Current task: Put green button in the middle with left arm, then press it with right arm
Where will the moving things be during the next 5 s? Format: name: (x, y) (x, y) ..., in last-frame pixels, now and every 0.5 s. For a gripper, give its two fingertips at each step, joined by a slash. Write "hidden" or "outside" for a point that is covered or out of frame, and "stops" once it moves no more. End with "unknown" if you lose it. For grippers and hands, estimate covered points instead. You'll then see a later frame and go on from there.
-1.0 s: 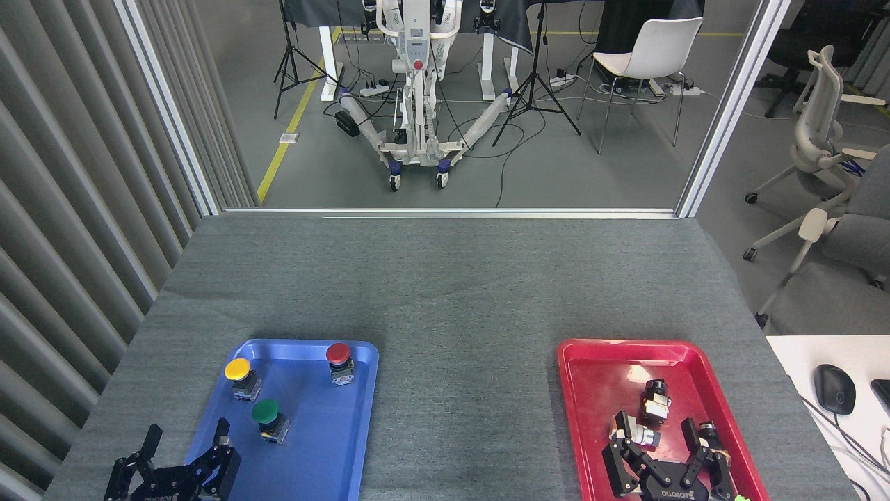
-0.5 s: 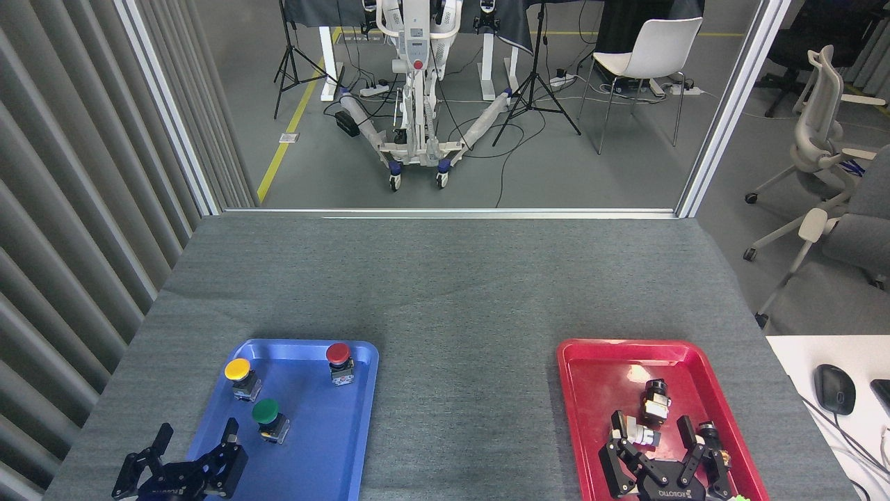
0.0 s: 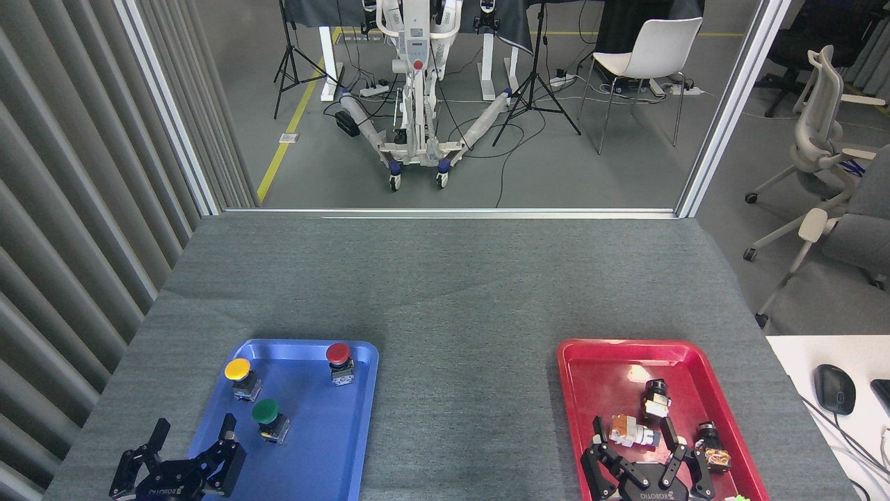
green push button: (270, 420) (270, 420) (270, 420) (270, 420) (270, 420) (270, 420) (270, 420) (273, 415) (310, 398) (453, 398) (467, 407)
robot's left gripper: (164, 417)/(226, 411) (166, 416)/(227, 411) (167, 417)/(228, 412) (174, 415)/(234, 412) (177, 414)/(237, 412) (201, 426)/(255, 427) (234, 423)/(284, 426) (261, 409)/(264, 409) (321, 380)/(321, 380) (478, 389)/(478, 389) (460, 383)/(501, 415)
robot's right gripper: (662, 418)/(600, 418) (668, 421)/(605, 422) (676, 437)/(612, 436) (681, 424)/(616, 421) (661, 412)/(597, 412) (669, 418)/(605, 415) (661, 421)/(597, 421) (632, 424)/(569, 427) (634, 421)/(572, 424) (643, 416)/(581, 418) (638, 421)/(577, 424)

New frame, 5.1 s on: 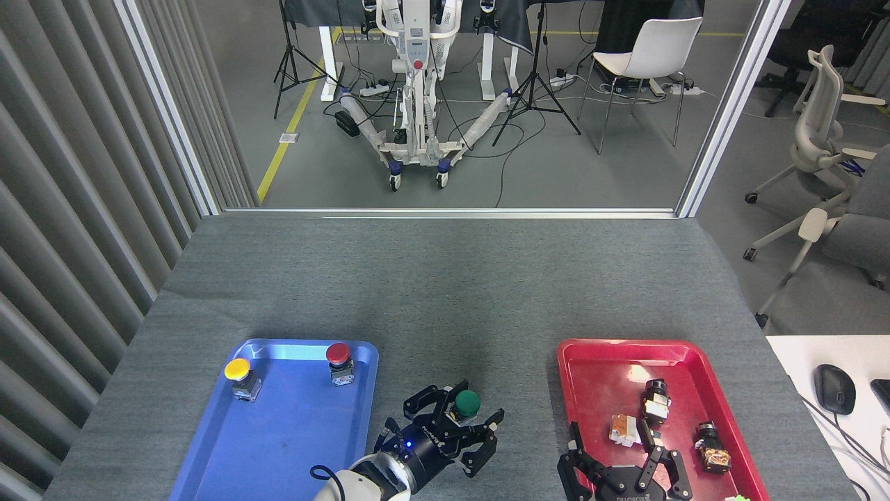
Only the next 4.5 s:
robot's left gripper: (462, 379)/(502, 411) (394, 353)/(444, 383) (221, 411)/(282, 407) (204, 418)/(265, 412) (226, 392)/(284, 394) (219, 389)/(278, 392) (223, 386)/(282, 391) stops
robot's right gripper: (638, 422)/(576, 424) (626, 426)/(568, 430) (533, 405)/(520, 407) (477, 385)/(472, 387) (469, 385)/(464, 387) (469, 385)/(458, 388) (540, 375)/(485, 382) (653, 409)/(591, 411) (663, 414)/(600, 414) unknown

